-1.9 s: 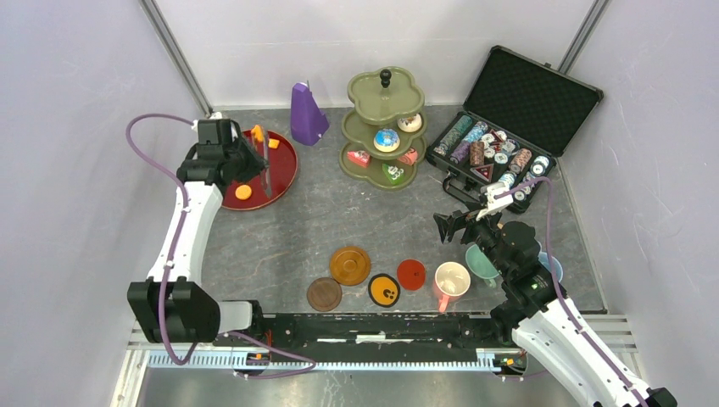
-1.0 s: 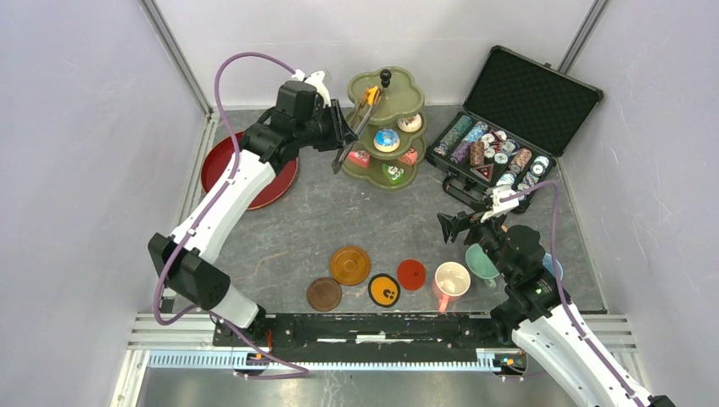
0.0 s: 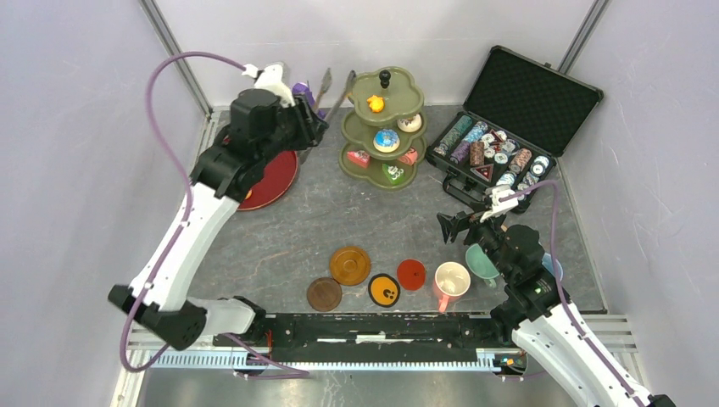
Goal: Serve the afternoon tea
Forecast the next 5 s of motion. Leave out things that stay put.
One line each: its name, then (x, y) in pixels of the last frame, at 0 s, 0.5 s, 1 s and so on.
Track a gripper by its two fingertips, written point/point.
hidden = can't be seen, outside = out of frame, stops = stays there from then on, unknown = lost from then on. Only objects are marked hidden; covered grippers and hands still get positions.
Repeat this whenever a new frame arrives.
metal tongs: (326, 111) (267, 157) (263, 165) (259, 161) (260, 161) (260, 161) (256, 165) (272, 151) (309, 124) (334, 109) (337, 107)
rectangular orange biscuit: hidden (272, 143) (271, 143) (270, 143) (268, 143) (266, 143) (262, 147) (282, 121) (329, 87) (357, 78) (366, 88)
robot's left gripper: (310, 125)/(325, 123) (247, 168)/(261, 162) (258, 177)/(271, 172) (250, 166)/(264, 162) (253, 166)/(266, 162) (256, 165)/(265, 163) (247, 175)/(256, 172) (252, 163)/(261, 160) (305, 131)/(314, 132) (326, 124)/(334, 124) (327, 117)/(340, 117)

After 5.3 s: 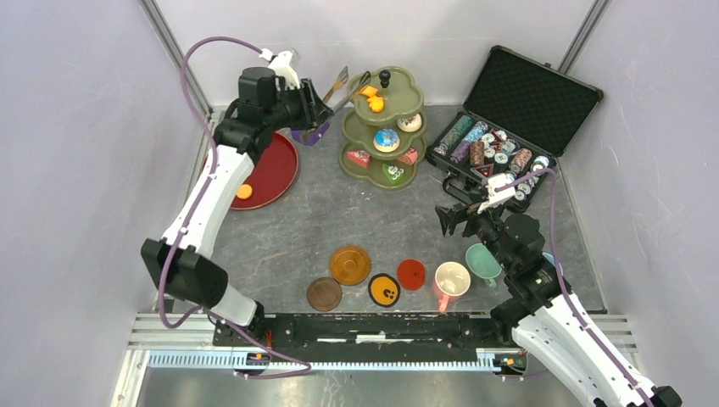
metal tongs: (334, 105) (268, 146) (237, 194) (239, 196) (240, 198) (239, 199) (226, 199) (223, 201) (226, 205) (246, 202) (241, 201)
round orange biscuit: (244, 191) (244, 191) (241, 190) (241, 190) (239, 191) (237, 192) (227, 195) (226, 197) (225, 196) (246, 190) (245, 190)
robot's left gripper: (319, 112)/(332, 112) (254, 146)/(270, 143) (232, 211)/(245, 204) (231, 209)/(244, 202) (235, 210)/(244, 204) (235, 210)/(245, 203) (221, 209)/(231, 200) (213, 211)/(226, 199) (220, 216)/(231, 205) (241, 211)/(252, 201) (233, 210)/(245, 200)

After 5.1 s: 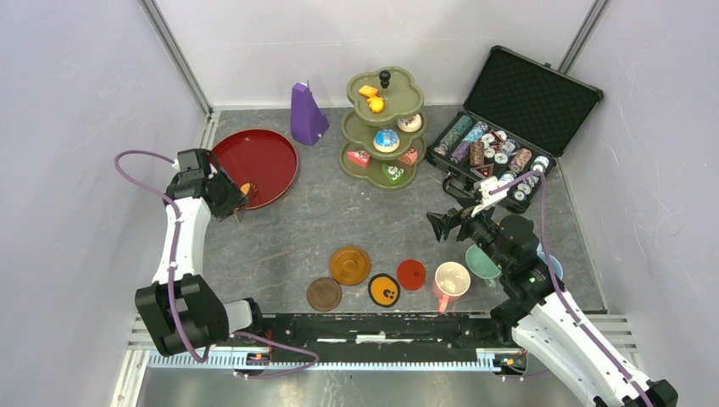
metal tongs: (240, 201) (240, 201) (253, 186) (332, 133) (374, 127) (379, 125) (367, 121) (341, 119) (304, 156) (273, 193) (264, 206)
round orange biscuit: (245, 190) (242, 190) (258, 172) (357, 101) (398, 97) (406, 99) stops
robot's left gripper: (234, 210)/(245, 201) (236, 210)/(245, 203) (245, 195)/(254, 189) (318, 140)/(327, 140) (372, 133)/(383, 136) (374, 129)/(385, 131) (373, 119)/(388, 123) (340, 121)/(354, 123) (244, 177)/(262, 173) (254, 203)/(270, 196) (252, 217)/(275, 204)
robot's right gripper: (428, 212)/(456, 198) (428, 213)/(456, 199) (429, 212)/(458, 198) (437, 206)/(468, 194) (443, 205)/(475, 195) stops

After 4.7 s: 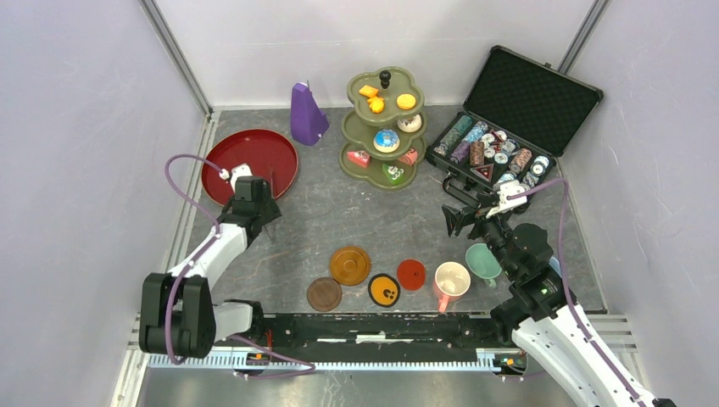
light brown wooden saucer: (349, 265) (349, 265) (349, 265) (349, 265) (347, 253) (344, 235) (336, 211) stops
light blue mug: (544, 271) (544, 271) (544, 271) (544, 271) (543, 271) (542, 271) (540, 270) (536, 270) (530, 280) (530, 280) (544, 273)
robot's left gripper: (256, 216)/(272, 208) (250, 211)/(274, 197) (245, 215)/(271, 199) (303, 226)/(324, 223) (344, 266)/(351, 267) (352, 235)/(358, 235) (334, 203)/(340, 202) (326, 207)/(343, 202) (338, 179)/(358, 177) (354, 195)/(374, 201) (351, 196)/(371, 203)
robot's right gripper: (444, 204)/(476, 194) (443, 206)/(475, 196) (438, 207)/(470, 196) (437, 208)/(468, 197) (434, 210)/(464, 198) (440, 212)/(471, 202) (448, 214)/(481, 206) (456, 213)/(491, 208) (509, 224)/(545, 237) (534, 242)/(560, 260) (534, 253)/(543, 260)

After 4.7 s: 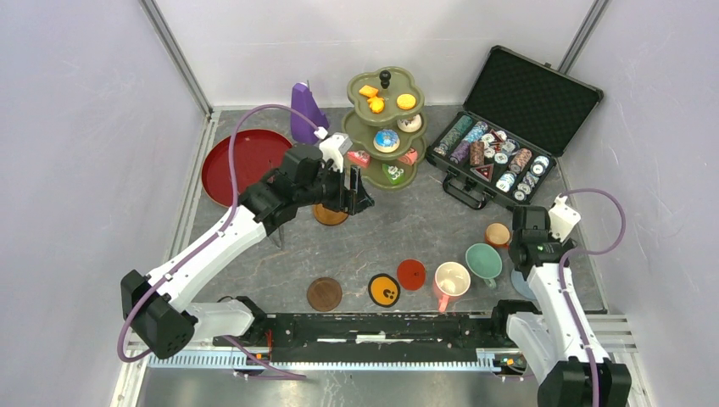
light blue mug: (530, 279) (552, 269) hidden hidden (414, 215) (408, 221) (403, 226) (397, 227) (382, 219) (364, 210) (345, 203)
robot's left gripper: (353, 196)/(373, 202) (349, 195)/(370, 201) (349, 194)/(369, 199) (365, 194)/(377, 199) (377, 213)/(393, 238) (373, 215)/(388, 242) (369, 218)/(381, 239) (373, 218)/(382, 234) (369, 223)/(373, 227) (326, 206)/(331, 207) (318, 207)/(323, 207)
robot's right gripper: (528, 245)/(552, 262) (541, 256)/(543, 257) (556, 212)/(556, 212) (439, 192)/(439, 192) (406, 220)/(406, 220) (395, 228)/(395, 228) (394, 227)/(394, 227) (387, 229)/(387, 229) (387, 222)/(405, 203) (420, 193)/(454, 179) (427, 200)/(460, 187)

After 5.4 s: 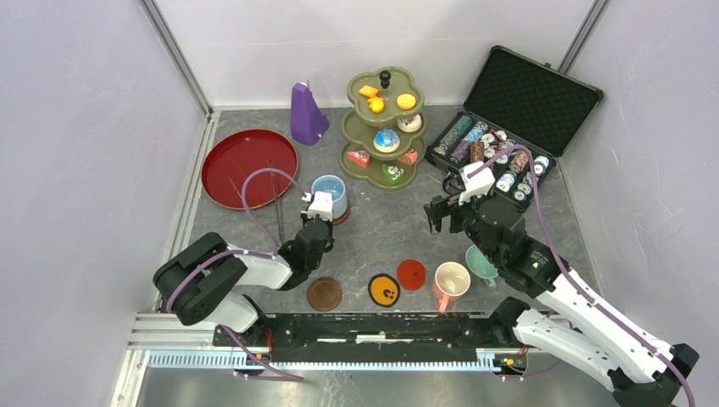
orange coaster with black rim: (384, 290) (384, 290) (384, 290) (384, 290) (384, 290) (384, 290) (384, 291) (379, 275) (374, 247) (377, 234) (380, 234)
robot's left gripper: (323, 212)/(328, 212) (323, 214)/(328, 214) (322, 215)/(327, 216) (315, 212)/(331, 213) (287, 195)/(317, 191) (274, 196)/(306, 191) (273, 194)/(305, 189) (270, 194)/(303, 189) (268, 193)/(301, 189) stops
robot's right gripper: (426, 204)/(459, 191) (423, 209)/(455, 196) (422, 208)/(454, 195) (421, 209)/(453, 196) (415, 212)/(444, 194) (375, 278)/(391, 249) (385, 304)/(400, 275) (371, 286)/(387, 265) (363, 241)/(380, 228) (375, 244)/(396, 227) (371, 240)/(387, 228)

